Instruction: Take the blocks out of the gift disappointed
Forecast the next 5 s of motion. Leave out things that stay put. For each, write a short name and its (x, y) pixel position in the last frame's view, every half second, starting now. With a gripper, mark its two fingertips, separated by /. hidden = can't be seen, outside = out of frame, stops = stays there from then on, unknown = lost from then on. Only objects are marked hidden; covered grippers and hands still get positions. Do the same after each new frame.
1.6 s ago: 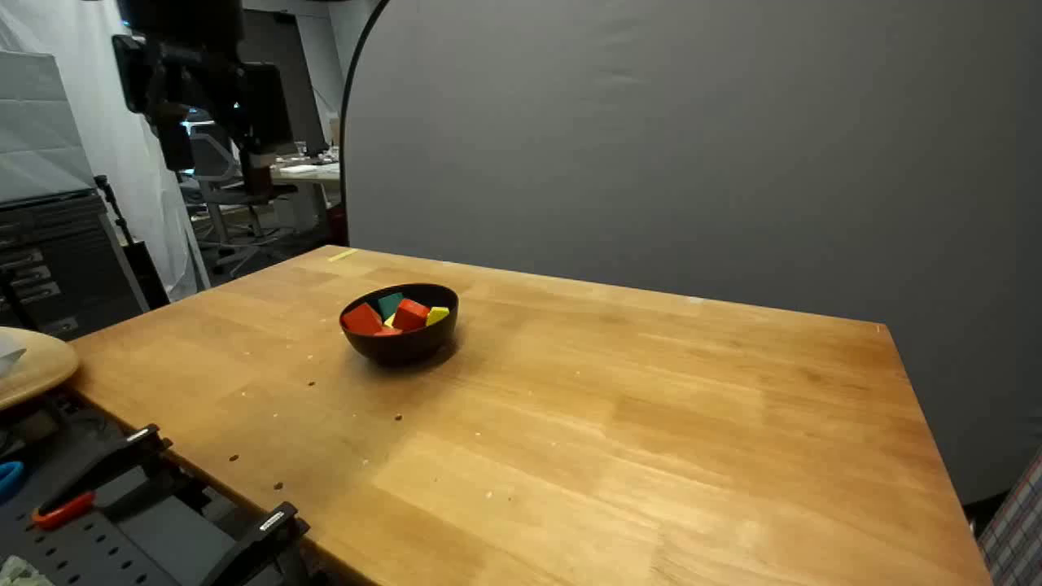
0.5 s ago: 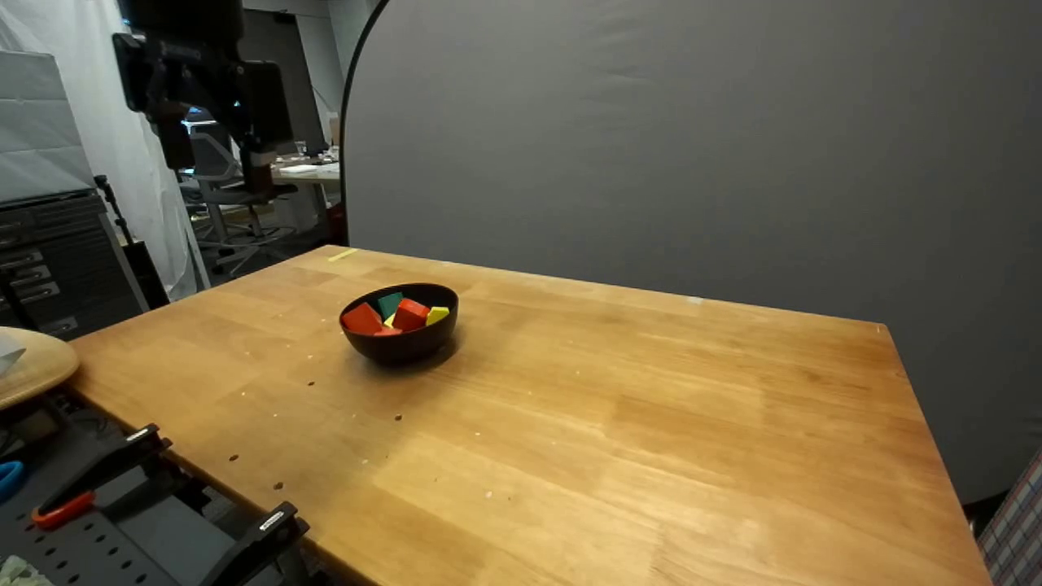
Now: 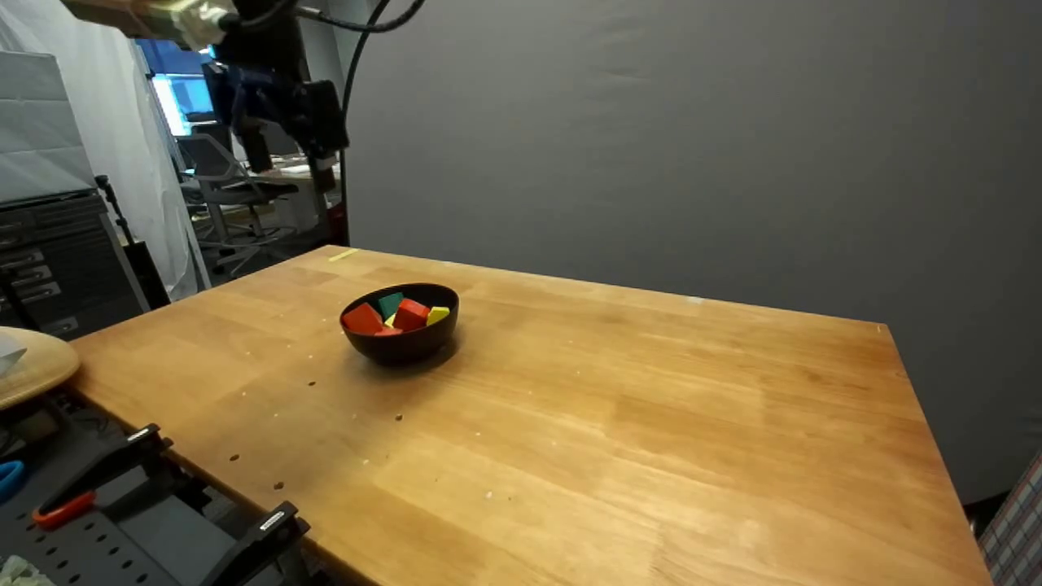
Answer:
red block: (410, 316) (410, 316) (410, 316) (410, 316) (410, 316) (406, 315) (392, 308) (367, 284) (331, 255) (294, 298) (310, 304)
gripper: (329, 190)/(269, 172) (392, 226)/(350, 212) (397, 242)/(356, 227) (423, 281)/(385, 265) (441, 308)/(408, 288) (432, 318)/(415, 304) (419, 314)/(411, 305) (401, 285)/(393, 276) (352, 250)/(342, 243) (313, 289)/(299, 288) (367, 227)/(333, 234)

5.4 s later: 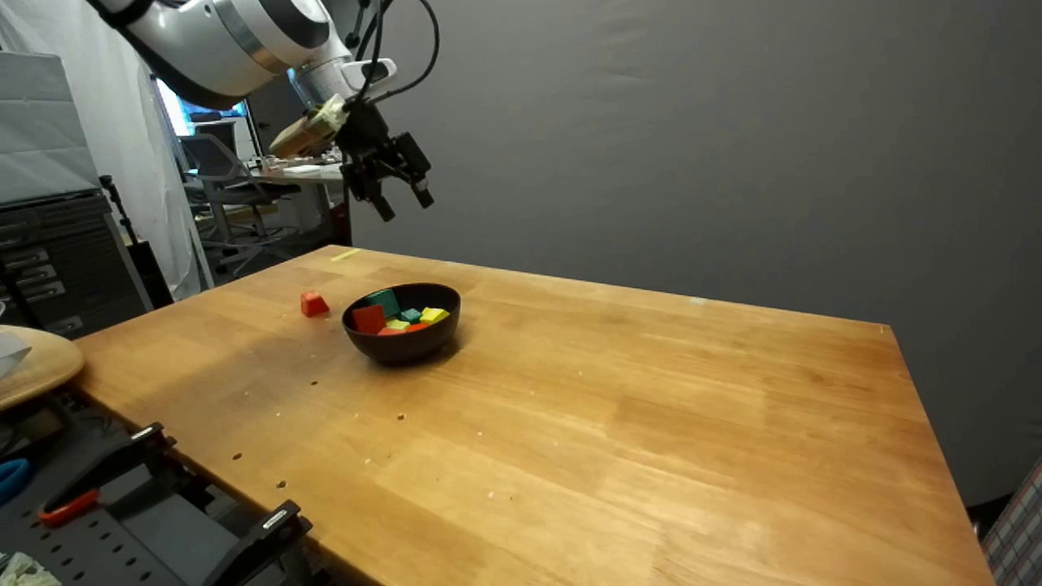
dark green block: (381, 303) (381, 303) (381, 303) (381, 303) (381, 303) (380, 304) (376, 304) (369, 308) (359, 312) stops
gripper: (426, 205)/(390, 219) (416, 232)/(379, 240) (386, 279)/(354, 275) (392, 291)/(366, 280) (410, 299)/(388, 285) (413, 307)/(395, 290) (408, 309)/(388, 293) (409, 321)/(387, 309) (395, 322)/(380, 313) (383, 318)/(381, 317) (394, 315)/(389, 313)

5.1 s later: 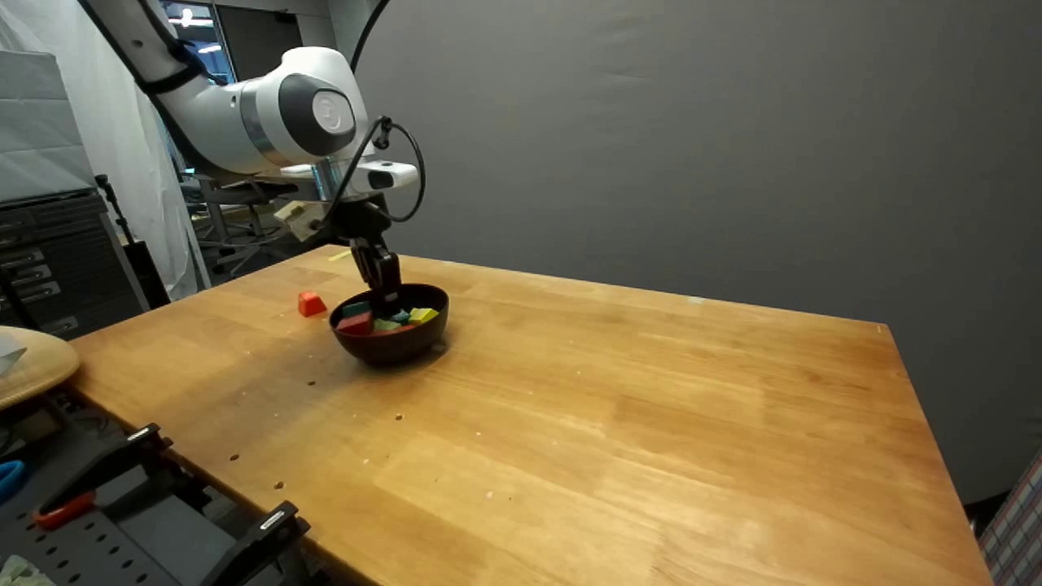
dark green block: (357, 313) (352, 313) (350, 313) (349, 313) (394, 291) (462, 260) (480, 319) (466, 339) stops
gripper: (395, 314)/(387, 310) (385, 309)/(365, 297) (372, 316)/(360, 307) (367, 318)/(360, 313) (392, 287)/(384, 285) (485, 216)/(475, 219) (495, 295)/(488, 290) (484, 287)/(469, 272) (417, 242)/(393, 234) (373, 283)/(348, 273) (402, 290)/(377, 280)

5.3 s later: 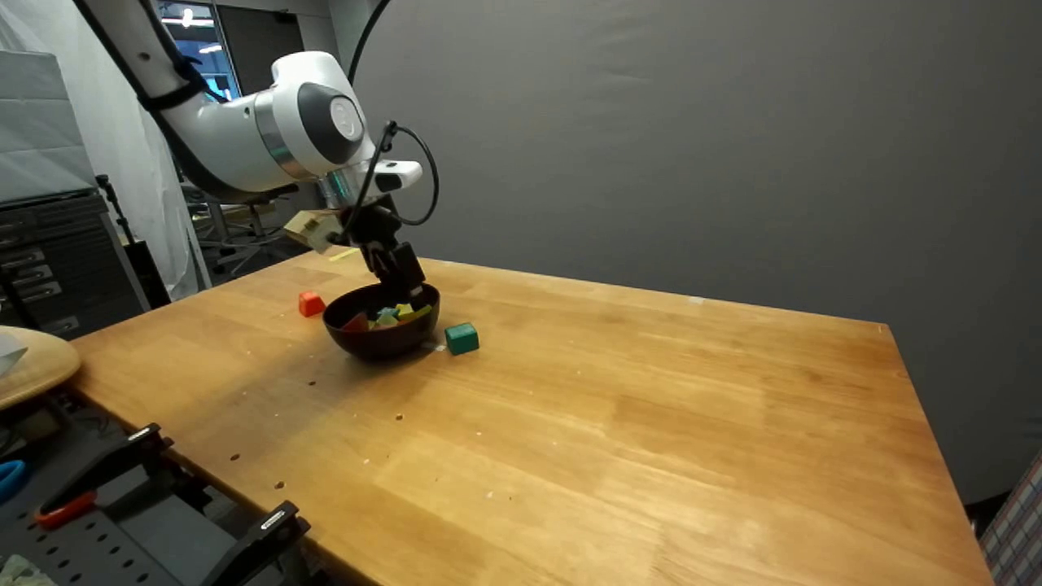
large yellow block: (414, 313) (409, 313) (404, 310) (405, 298) (415, 277) (427, 258) (455, 270) stops
gripper: (420, 308)/(396, 297) (429, 321)/(408, 308) (424, 322)/(412, 314) (416, 275)/(403, 271) (412, 212)/(395, 213) (440, 259)/(423, 259) (448, 250)/(414, 250) (417, 232)/(376, 237) (399, 274)/(354, 276) (400, 300)/(355, 300) (409, 309)/(366, 308)

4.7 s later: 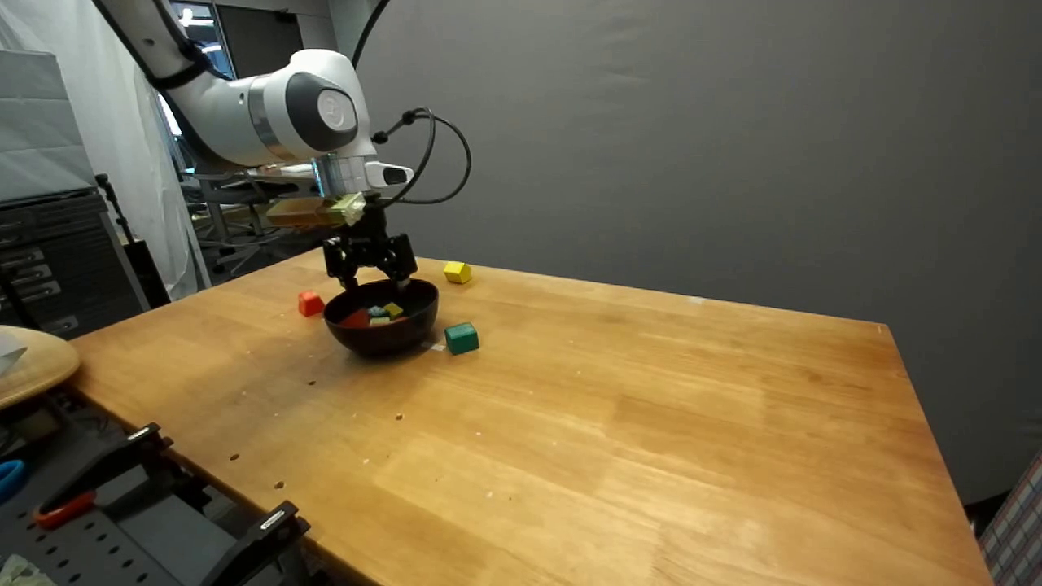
teal green block: (378, 314) (378, 314) (384, 307) (391, 300) (392, 296) (350, 315) (309, 335) (282, 361) (283, 400) (283, 431) (283, 431)
gripper: (403, 303)/(359, 303) (412, 312)/(369, 311) (413, 321)/(384, 321) (409, 324)/(391, 324) (415, 285)/(397, 288) (359, 269)/(340, 271) (289, 359)/(278, 355) (305, 354)/(296, 347) (320, 318)/(297, 311) (335, 285)/(309, 282) (370, 261)/(341, 260)

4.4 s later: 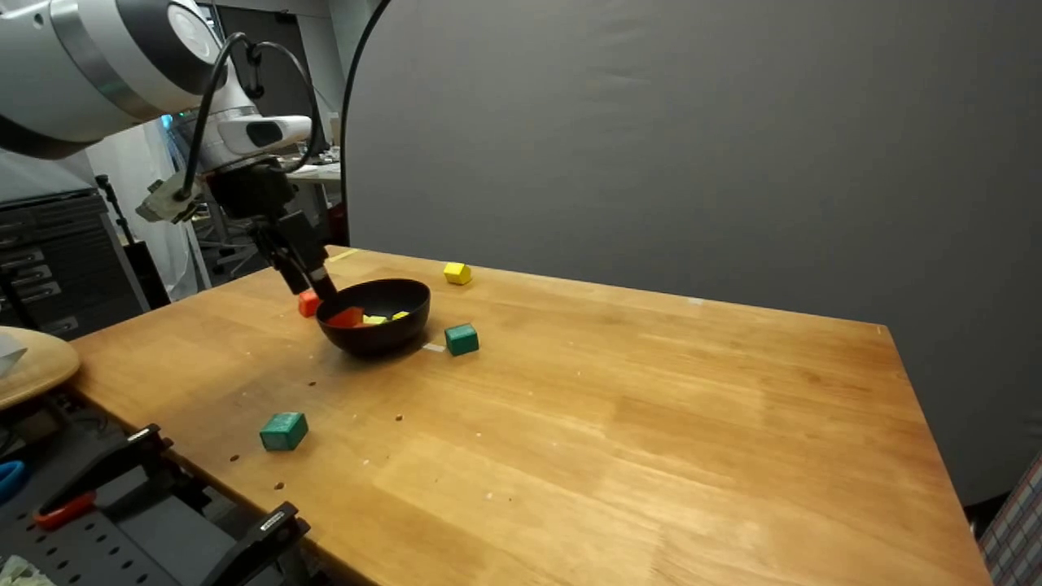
small yellow block: (401, 317) (401, 317) (401, 317) (401, 315) (406, 302) (425, 237) (452, 253) (463, 274) (472, 295) stops
gripper: (329, 296)/(303, 292) (365, 255)/(336, 256) (397, 295)/(367, 291) (418, 322)/(400, 320) (422, 311)/(411, 310) (440, 232)/(429, 231) (468, 245)/(459, 245) (471, 286)/(461, 285) (475, 263)/(452, 259) (416, 250)/(387, 243) (390, 288)/(360, 275)

